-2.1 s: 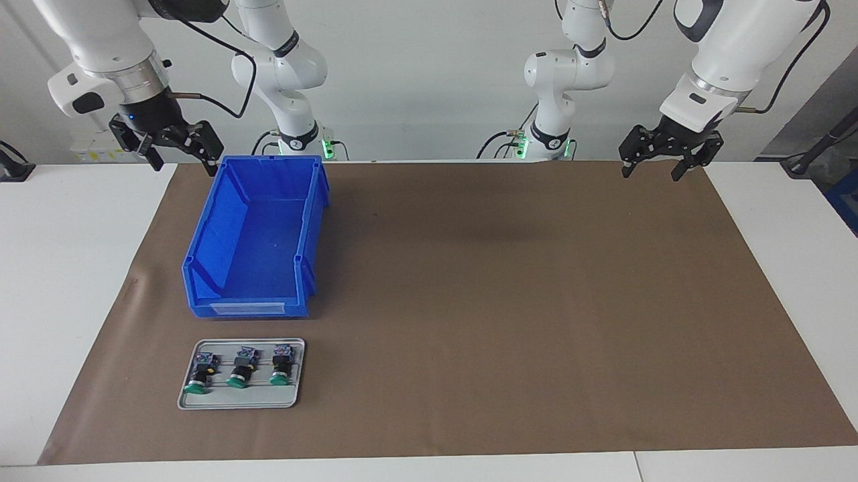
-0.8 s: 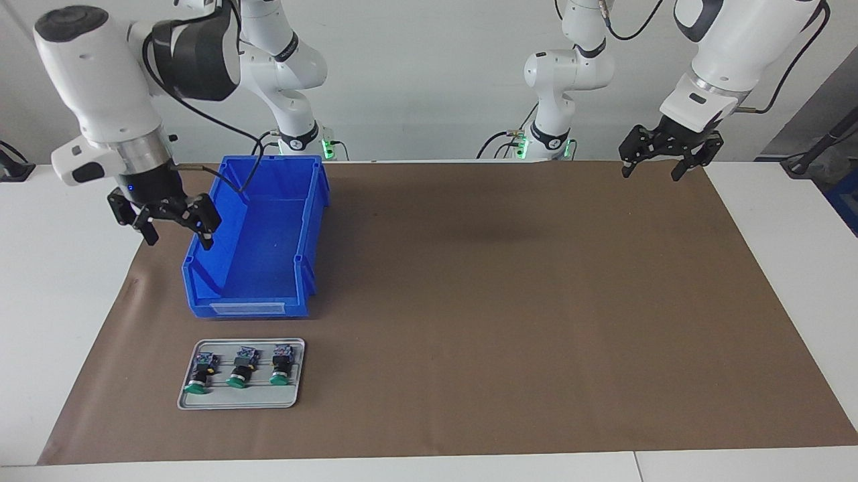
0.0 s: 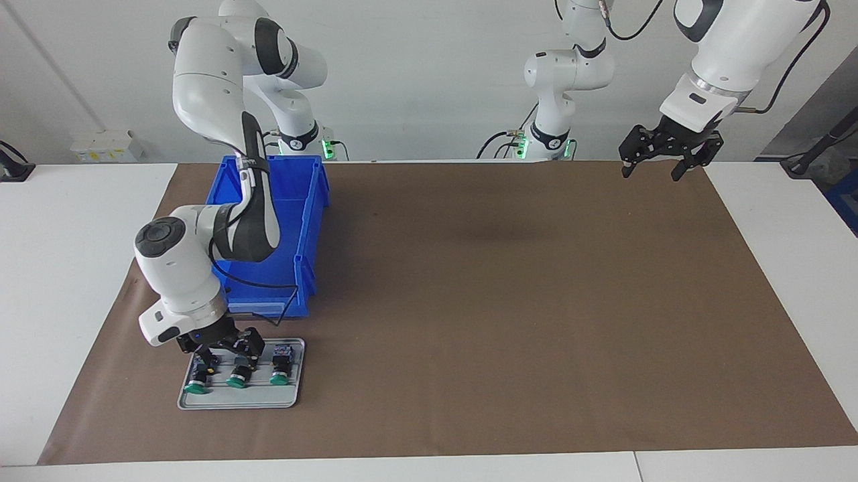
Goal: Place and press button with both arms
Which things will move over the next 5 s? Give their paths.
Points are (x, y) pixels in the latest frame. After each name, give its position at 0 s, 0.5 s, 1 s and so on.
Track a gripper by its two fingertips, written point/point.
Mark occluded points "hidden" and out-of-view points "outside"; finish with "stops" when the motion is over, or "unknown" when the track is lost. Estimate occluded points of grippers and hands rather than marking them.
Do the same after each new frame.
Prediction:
green-capped push button: (243, 367) (242, 367) (240, 368) (232, 358) (236, 334) (346, 292) (459, 265) (494, 268) stops
robot's right gripper: (211, 361)/(253, 363) (218, 362)/(258, 364) (228, 365)/(255, 365) (234, 366)/(251, 366) (230, 324)/(246, 333) (360, 283)/(365, 298) (464, 263)/(468, 276) (501, 265)/(504, 276) (505, 263)/(509, 273) (503, 254)/(515, 276) (461, 255)/(480, 278)

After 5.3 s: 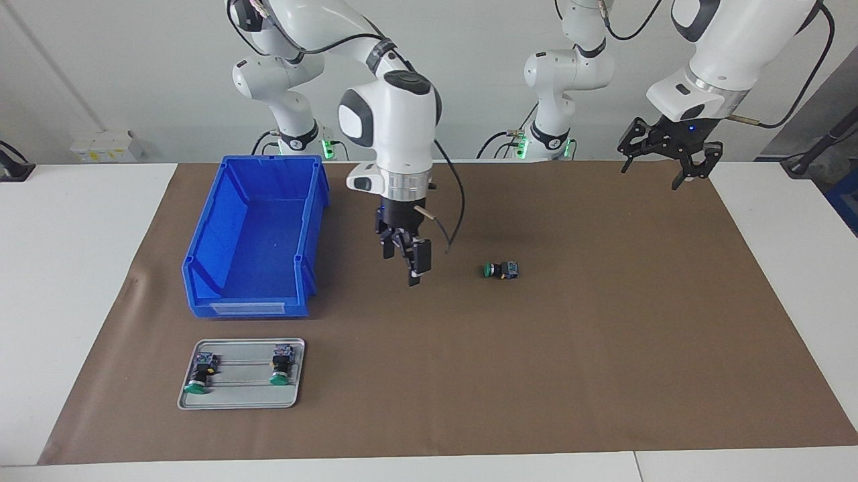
green-capped push button: (500, 270) (500, 270) (500, 270) (500, 270) (500, 270) (500, 270) (500, 270) (505, 273) (517, 277) (530, 283) (520, 282)
robot's left gripper: (627, 169)/(675, 184) (609, 184)/(643, 209) (556, 217)/(574, 246) (520, 246)/(532, 275) (489, 254)/(497, 282) (483, 256)/(491, 284) (484, 258)/(491, 282) (486, 269)/(489, 281) (498, 276)/(502, 289) (522, 281)/(530, 295) (503, 278)/(513, 293)
robot's right gripper: (388, 259)/(412, 284) (259, 255)/(291, 275) (168, 207)/(217, 217) (161, 171)/(211, 179) (174, 173)/(223, 179) stops

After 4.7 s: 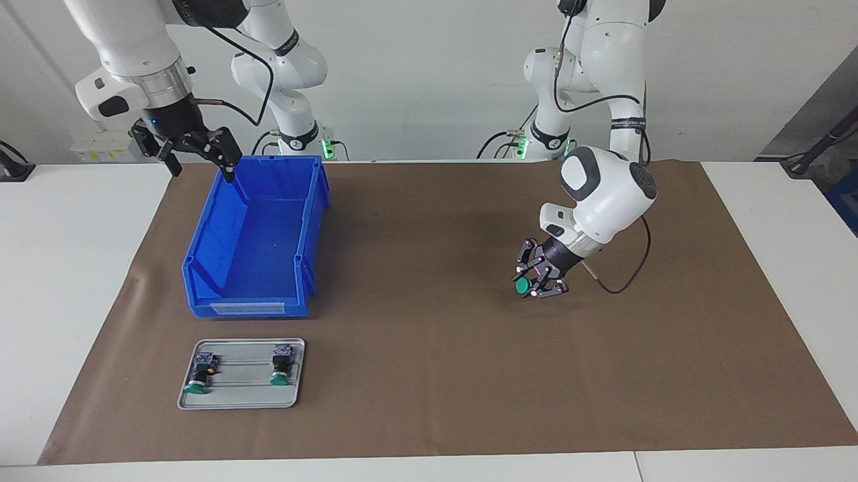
green-capped push button: (534, 285) (514, 280) (501, 274) (495, 267) (497, 261) stops
robot's left gripper: (517, 282)/(526, 296) (499, 276)/(508, 290) (490, 267)/(500, 281) (493, 261)/(502, 275) (488, 251)/(496, 265) (493, 250)/(501, 264) (493, 243)/(508, 269) (511, 243)/(527, 269) (544, 240)/(560, 267) (575, 230)/(593, 257) (593, 231)/(605, 245)

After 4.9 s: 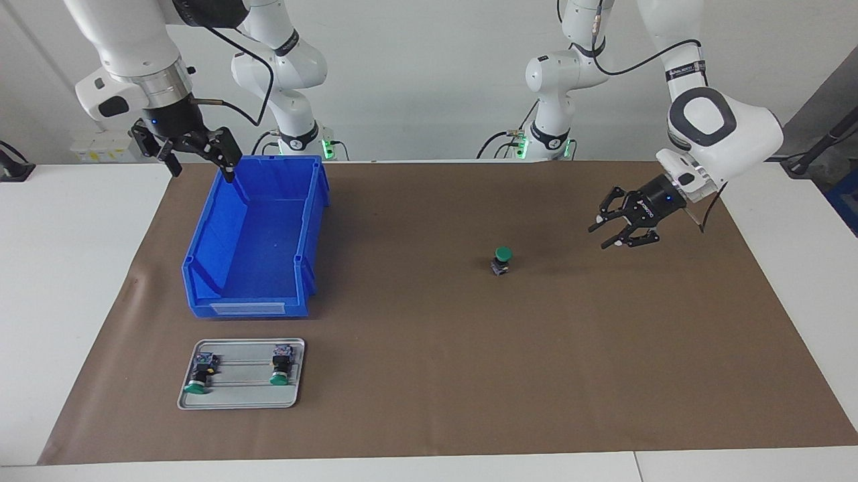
robot's left gripper: (592, 231)/(604, 247) (595, 227)/(595, 227) (563, 218)/(563, 218) (536, 219)/(537, 219) (513, 246)/(513, 246) (501, 255)/(501, 256) (505, 251)/(505, 251) (530, 243)/(561, 247) (584, 221)/(625, 225) (622, 182)/(670, 186) (635, 182)/(682, 187)

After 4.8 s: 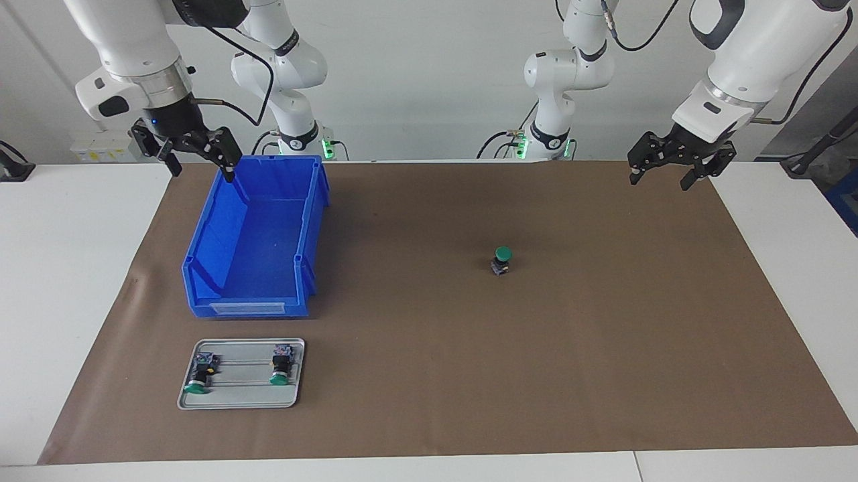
robot's right gripper: (180, 173)/(229, 179) (180, 173)/(229, 179) (180, 173)/(229, 179) (180, 173)/(229, 179) (179, 173)/(228, 179) (233, 195)/(284, 198) (414, 221)/(457, 215) (481, 238)/(517, 224) (489, 265)/(520, 249) (488, 269)/(517, 254) (496, 268)/(510, 260)

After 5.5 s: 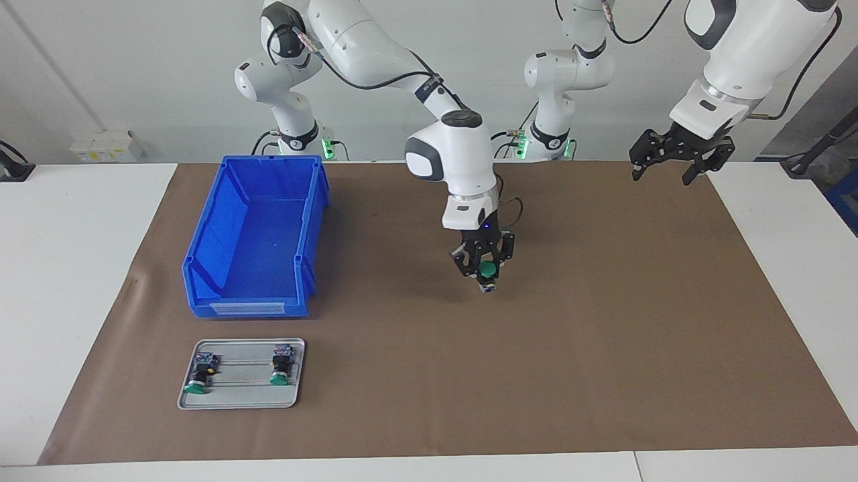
green-capped push button: (487, 276) (341, 274) (248, 272) (253, 270) (258, 268) stops
robot's right gripper: (483, 283)/(497, 278) (351, 291)/(370, 287) (221, 273)/(240, 269) (250, 270)/(265, 268) (255, 269)/(269, 267) (234, 263)/(274, 259) (198, 227)/(243, 225) (166, 165)/(213, 171) (167, 164)/(215, 171) (176, 158)/(226, 163) (164, 156)/(214, 162)

